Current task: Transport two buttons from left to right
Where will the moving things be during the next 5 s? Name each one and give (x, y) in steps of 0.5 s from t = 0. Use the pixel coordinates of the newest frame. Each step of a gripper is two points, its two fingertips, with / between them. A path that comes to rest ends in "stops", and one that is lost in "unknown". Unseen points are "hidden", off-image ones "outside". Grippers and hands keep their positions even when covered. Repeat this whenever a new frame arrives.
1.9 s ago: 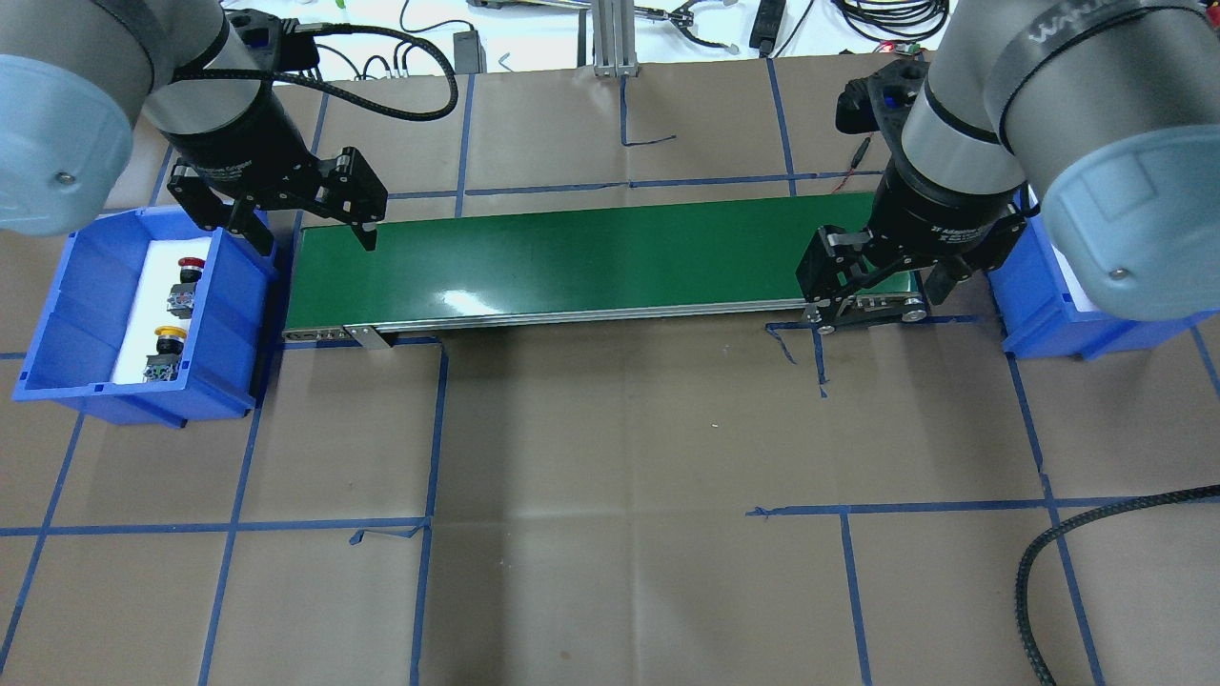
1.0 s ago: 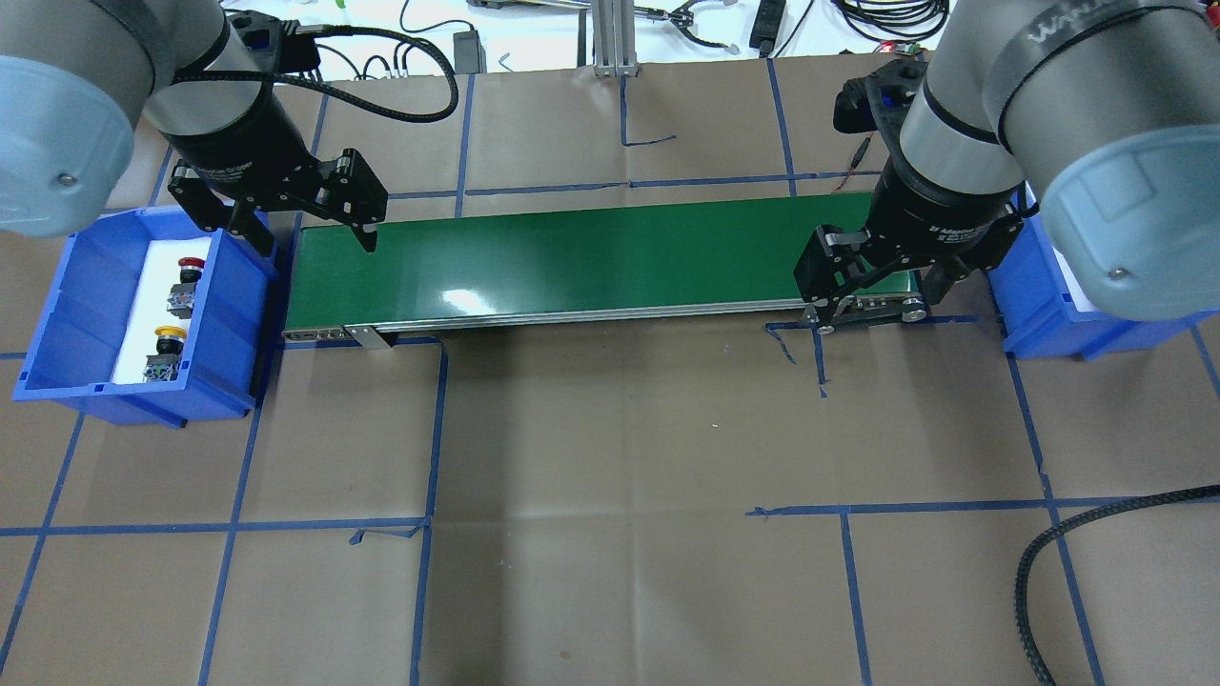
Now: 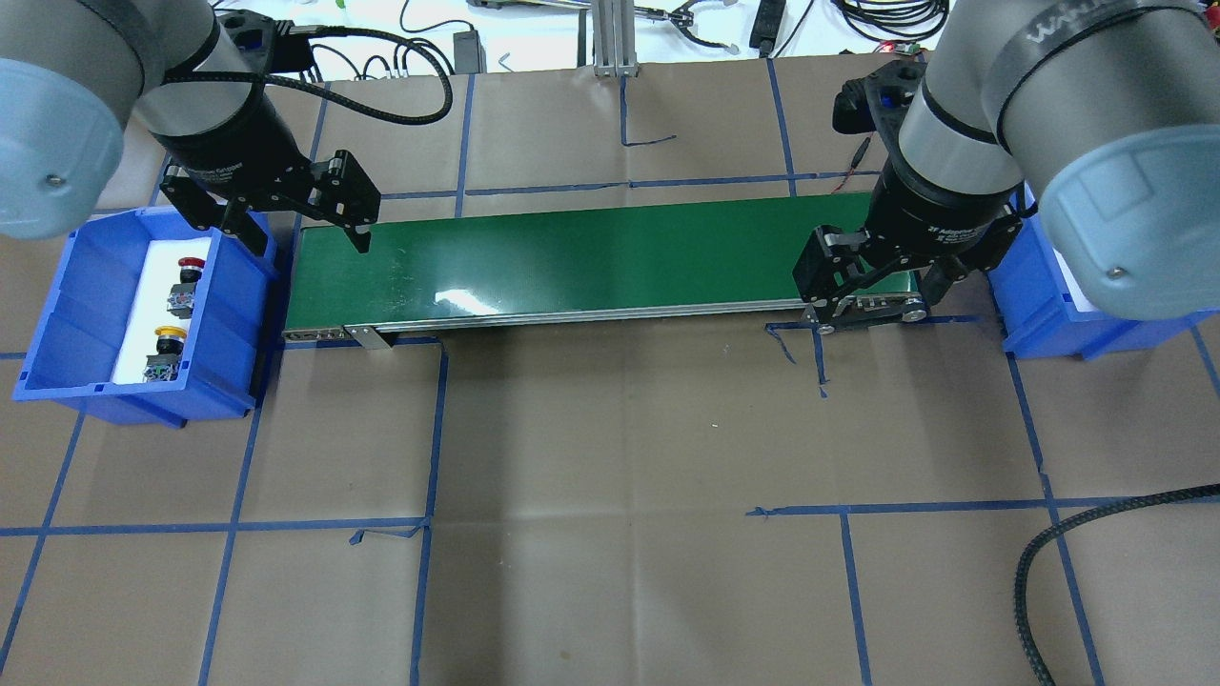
yellow push button: (166, 353) (166, 353) (166, 353) (166, 353) (166, 353) (166, 353) (166, 353) (166, 353) (166, 353) (166, 353) (134, 322)
robot's left gripper: (269, 248)/(363, 244) (199, 237)/(293, 233) (57, 247)/(149, 240) outside/(85, 263) (31, 284)/(108, 278) (73, 299)/(145, 295) (113, 323)/(181, 320) (132, 335)/(198, 332) (144, 347)/(205, 344) (164, 350)/(193, 348) (149, 328)/(172, 327)

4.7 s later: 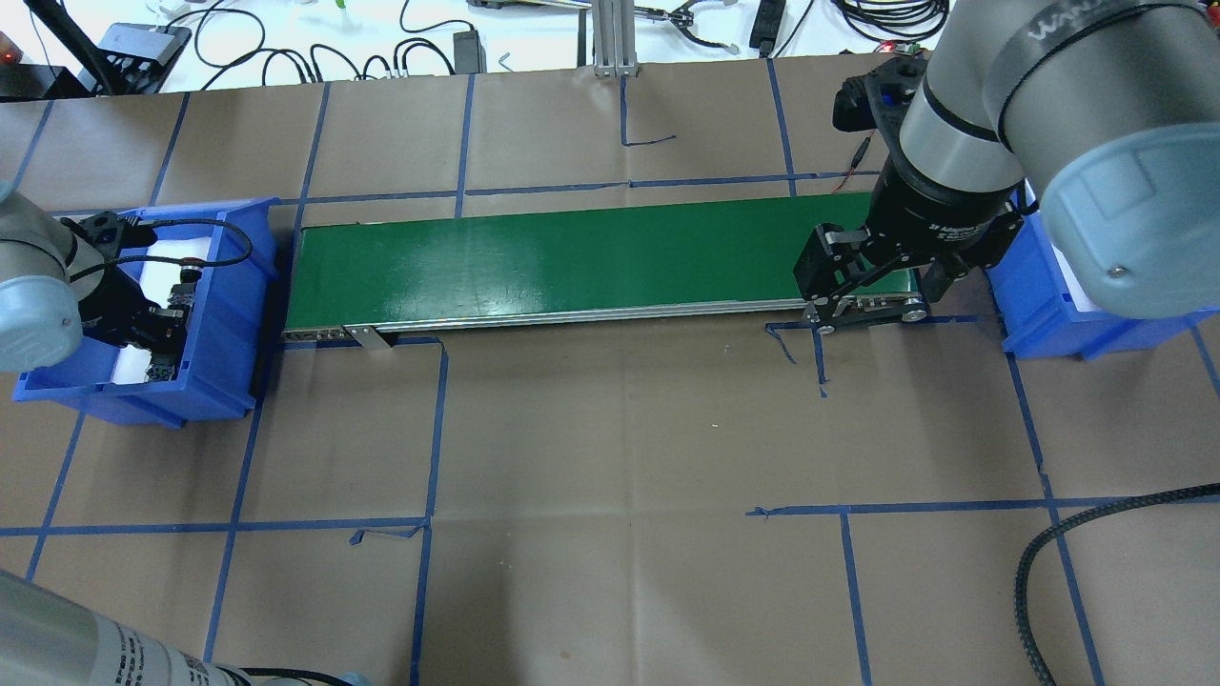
yellow push button: (166, 353) (120, 309) (74, 265) (169, 214) (309, 200) (366, 224) (393, 252) (401, 265) (416, 263) (433, 263) (449, 261)
robot's left gripper: (165, 346)/(187, 345) (132, 312)/(156, 311) (76, 256)/(102, 254) (156, 193)/(183, 193) (321, 193)/(348, 191) (376, 226)/(401, 225) (391, 248)/(414, 247) (393, 256)/(417, 255) (365, 242)/(428, 237) (327, 216)/(402, 211) (247, 188)/(330, 183)

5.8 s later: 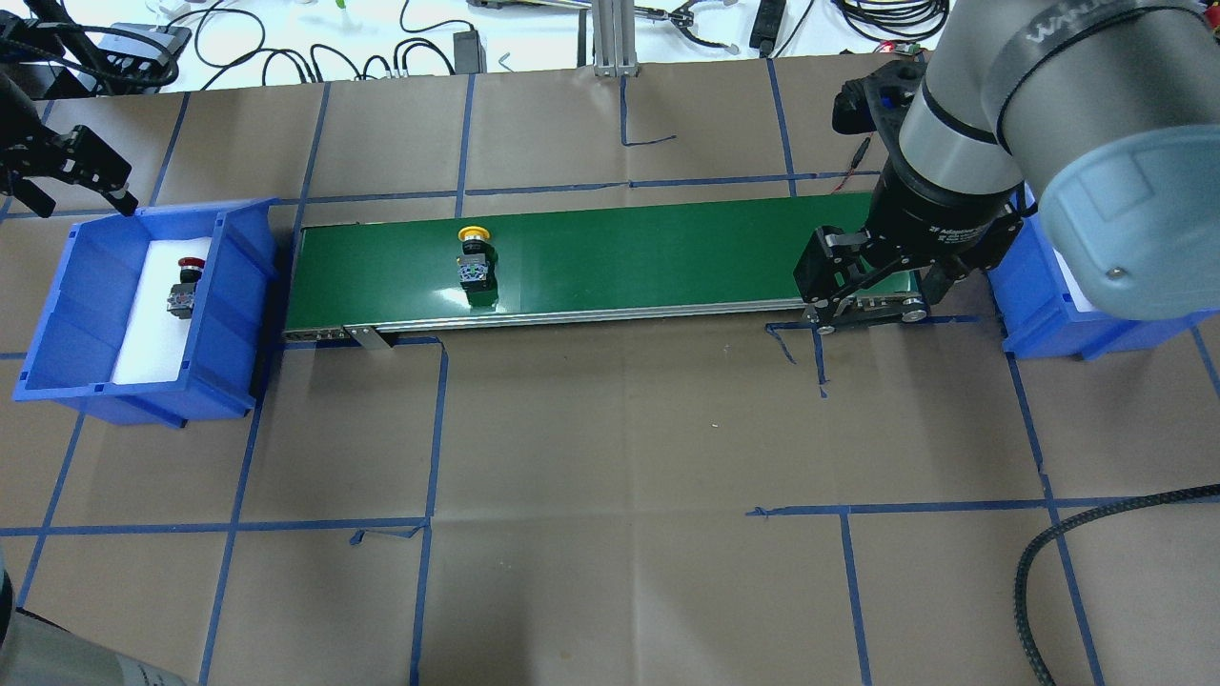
yellow push button: (475, 259) (491, 258) (508, 257) (525, 256) (542, 254) (559, 253) (576, 252) (593, 251) (611, 250) (629, 250) (646, 248)
red push button: (185, 288) (185, 288) (185, 288) (185, 288) (185, 288) (168, 276) (142, 257) (141, 238) (197, 217) (252, 197) (291, 217)
robot's left gripper: (52, 211)/(129, 209) (83, 229)/(153, 227) (112, 247)/(178, 245) (137, 266)/(200, 265) (154, 282)/(214, 281) (175, 287)/(204, 287) (158, 266)/(185, 265) (100, 230)/(130, 229) (129, 201)/(160, 200) (240, 191)/(271, 191) (298, 220)/(328, 221)

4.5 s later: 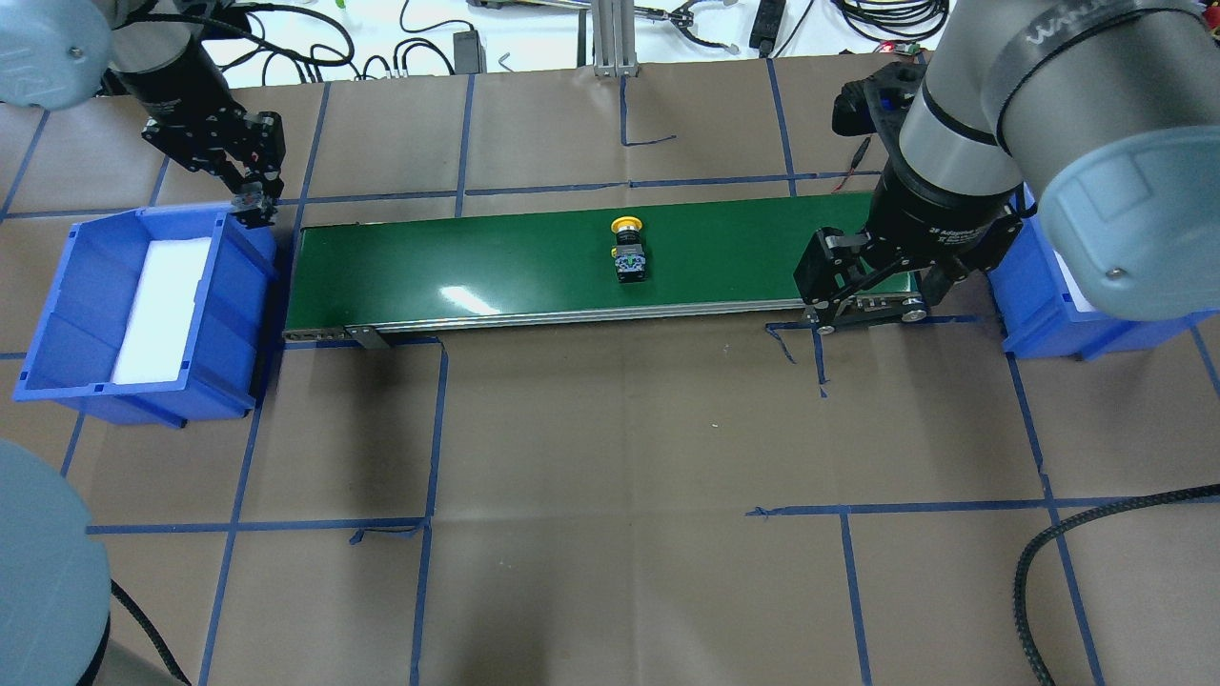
yellow push button: (629, 250) (646, 248) (663, 246) (681, 246) (699, 245) (712, 244) (733, 242) (751, 242) (769, 240) (782, 240) (782, 240)
red push button: (254, 196) (292, 218) (330, 239) (353, 252) (369, 259) (382, 261) (402, 259) (420, 259) (437, 257) (453, 257) (470, 256)
robot's left gripper: (242, 192)/(273, 191) (299, 221)/(329, 222) (324, 238)/(352, 239) (348, 245)/(375, 247) (349, 252)/(378, 253) (310, 232)/(379, 234) (259, 198)/(341, 198) (292, 213)/(382, 211) (287, 224)/(379, 226) (281, 235)/(375, 237) (281, 232)/(375, 234)
robot's right gripper: (824, 316)/(922, 299) (819, 323)/(915, 306) (810, 315)/(902, 302) (782, 264)/(863, 253) (765, 220)/(840, 211) (760, 225)/(834, 221) (753, 219)/(825, 216) (749, 229)/(820, 226) (747, 239)/(816, 236) (745, 250)/(812, 247) (760, 252)/(799, 251)

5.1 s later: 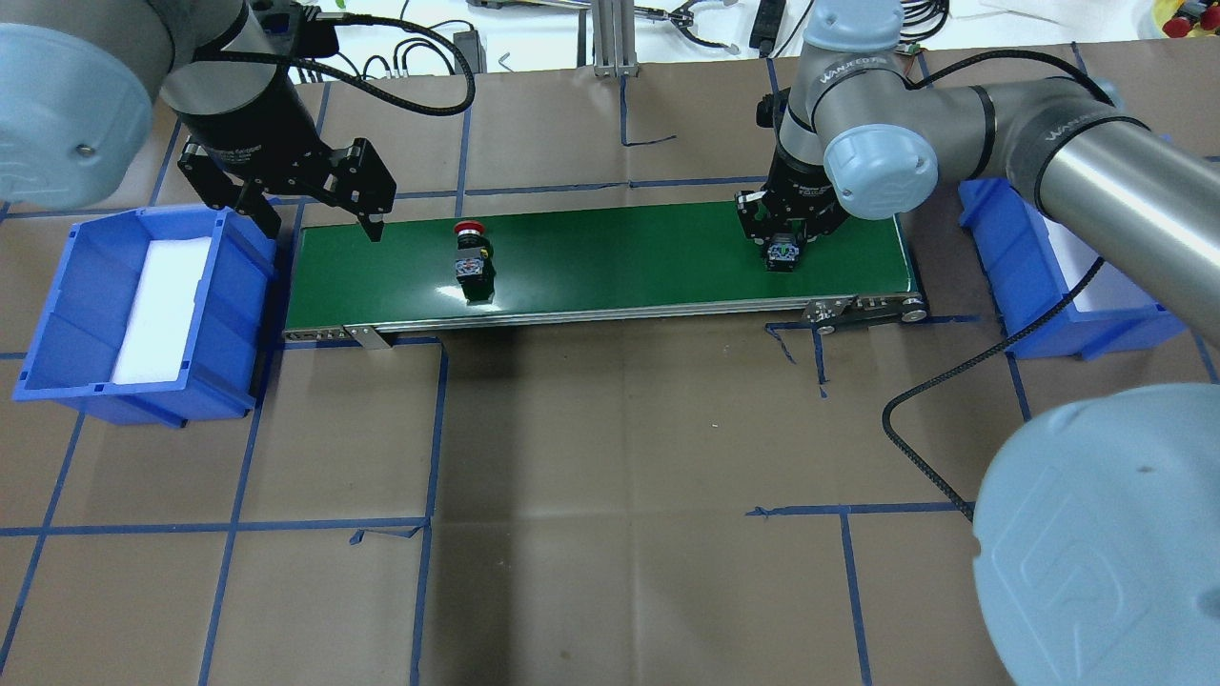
yellow push button: (782, 240) (829, 197) (1004, 156) (1160, 175) (1170, 204) (1146, 226) (1111, 257) (1085, 276) stops
red push button: (473, 255) (490, 255) (506, 253) (523, 252) (538, 250) (550, 249) (568, 248) (587, 248) (602, 246) (617, 246) (634, 244)
robot's right gripper: (764, 251)/(797, 250) (806, 204)/(839, 207) (974, 162)/(1015, 165) (1153, 180)/(1193, 176) (1153, 223)/(1184, 217) (1103, 255)/(1132, 250) (1073, 280)/(1101, 275) (1066, 290)/(1098, 284) (1069, 268)/(1135, 255) (1114, 204)/(1195, 182) (989, 174)/(1077, 156)

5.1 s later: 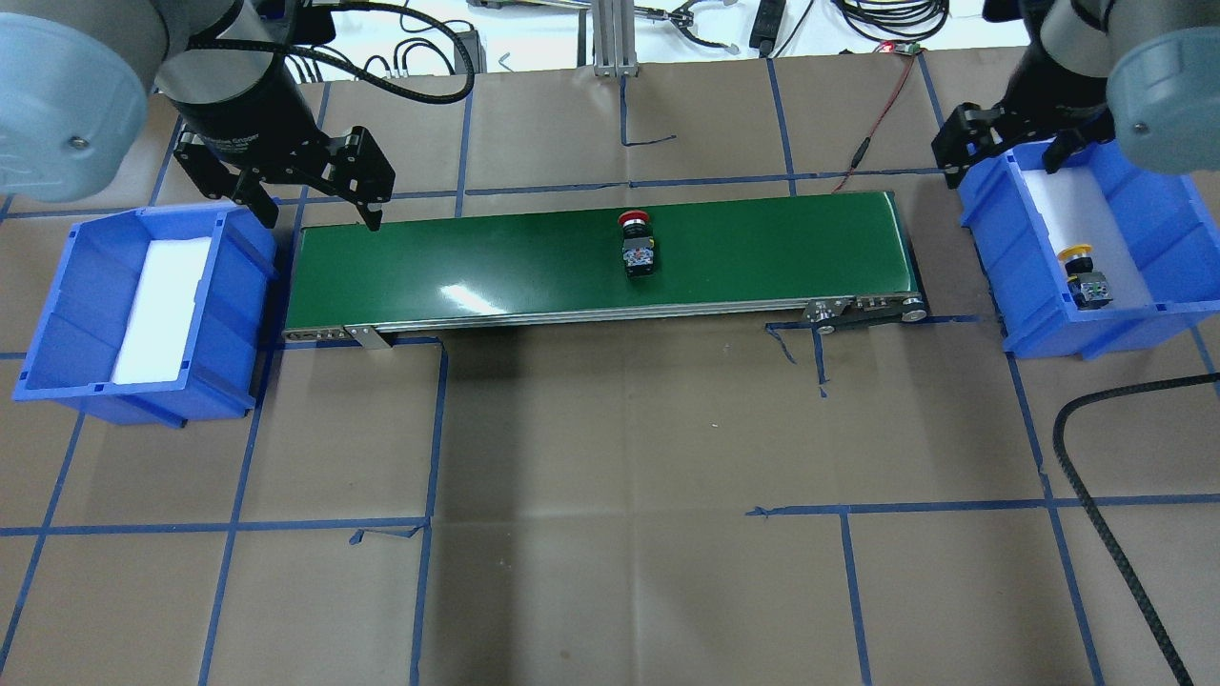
red push button: (637, 244) (651, 242) (667, 242) (684, 240) (699, 240) (713, 239) (728, 239) (741, 238) (753, 238) (765, 238) (772, 238)
robot's left gripper: (278, 221)/(374, 222) (280, 215)/(376, 216) (280, 213)/(375, 215) (281, 217)/(376, 219) (283, 219)/(378, 222) (295, 239)/(388, 240) stops
robot's right gripper: (956, 180)/(1046, 166) (836, 220)/(928, 219) (812, 245)/(901, 244) (789, 246)/(873, 246) (778, 239)/(858, 239) (766, 231)/(841, 232) (748, 224)/(820, 226) (729, 228)/(798, 231) (727, 243)/(793, 246) (747, 258)/(779, 259) (771, 240)/(803, 240)

